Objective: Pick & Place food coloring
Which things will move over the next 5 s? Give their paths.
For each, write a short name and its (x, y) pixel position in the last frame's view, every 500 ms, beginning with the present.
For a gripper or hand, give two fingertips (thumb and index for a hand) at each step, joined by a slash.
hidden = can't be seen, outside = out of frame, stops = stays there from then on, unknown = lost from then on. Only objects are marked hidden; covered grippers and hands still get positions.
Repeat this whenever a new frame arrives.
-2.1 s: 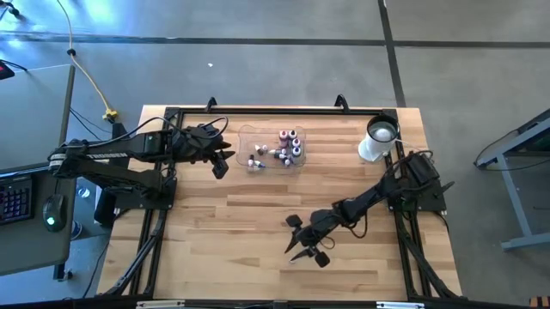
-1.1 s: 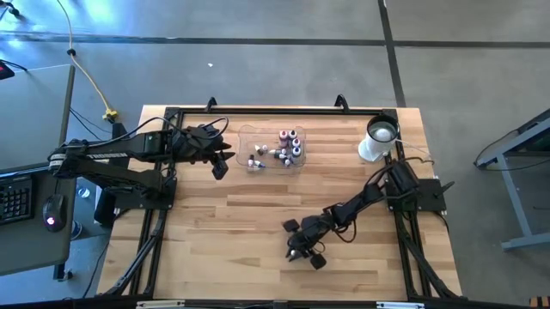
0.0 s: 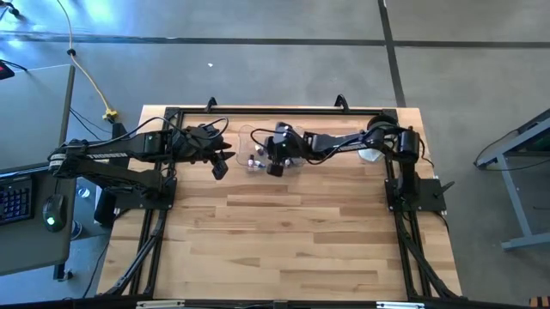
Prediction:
robot's left gripper: (232, 146)/(235, 152) (232, 146)/(235, 151) (221, 146)/(224, 152) (202, 149)/(204, 155) (213, 167)/(214, 174) (215, 172)/(216, 179) stops
robot's right gripper: (262, 150)/(263, 147) (264, 150)/(265, 144) (271, 150)/(272, 143) (328, 167)/(330, 160) (341, 175)/(343, 169) (348, 171)/(350, 165) stops

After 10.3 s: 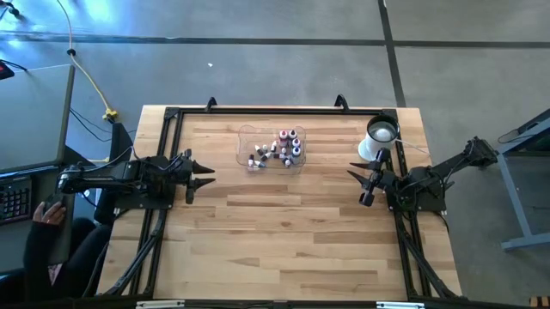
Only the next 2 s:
human hand: (43, 203)/(60, 203) (45, 205)/(62, 207) (47, 208)/(64, 212) stops

